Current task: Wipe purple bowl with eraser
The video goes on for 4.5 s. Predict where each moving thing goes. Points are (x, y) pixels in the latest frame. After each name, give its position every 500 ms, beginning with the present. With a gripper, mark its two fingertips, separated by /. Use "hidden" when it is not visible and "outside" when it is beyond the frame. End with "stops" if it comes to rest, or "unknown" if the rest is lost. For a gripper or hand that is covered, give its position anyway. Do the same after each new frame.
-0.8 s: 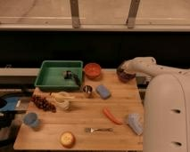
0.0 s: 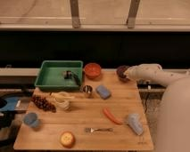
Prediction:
dark eraser: (125, 74) (123, 71) (121, 68) (122, 71) (126, 74) (122, 70) (119, 71) (125, 74) (125, 70) (121, 69)
robot's right gripper: (128, 74)/(128, 75) (132, 72)/(133, 73) (124, 69)/(125, 70) (124, 73)/(125, 74) (129, 75)/(129, 76) (127, 72)/(127, 72) (122, 72)/(123, 73) (128, 75)/(128, 76) (131, 71)/(131, 72) (125, 70)/(126, 71)

